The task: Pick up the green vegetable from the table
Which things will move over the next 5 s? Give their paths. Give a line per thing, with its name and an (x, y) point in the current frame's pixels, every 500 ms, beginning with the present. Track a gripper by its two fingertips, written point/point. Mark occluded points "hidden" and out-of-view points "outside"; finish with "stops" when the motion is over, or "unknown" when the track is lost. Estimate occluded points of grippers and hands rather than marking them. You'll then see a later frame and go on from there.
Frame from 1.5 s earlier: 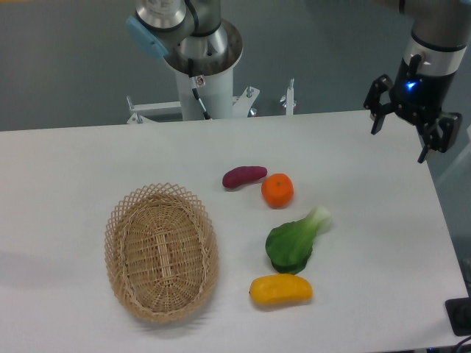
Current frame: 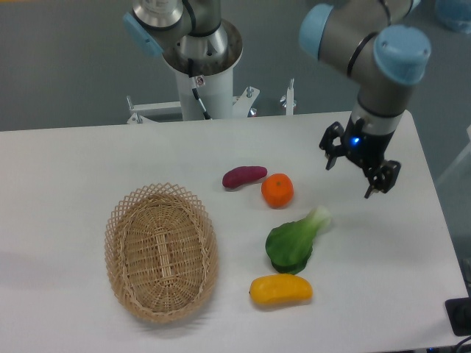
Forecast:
green bok choy: (295, 241) (295, 241) (295, 241) (295, 241) (295, 241) (296, 242) (303, 232) (310, 219) (292, 235) (261, 248) (261, 246)
gripper: (360, 195)/(325, 169) (341, 217)/(311, 191) (336, 223)/(306, 199) (332, 226)/(302, 203) (332, 228)/(301, 206) (323, 224)/(311, 215) (330, 220)/(321, 212) (344, 197)/(334, 187) (316, 214)/(303, 206) (284, 222)/(270, 215) (287, 217)/(273, 210)

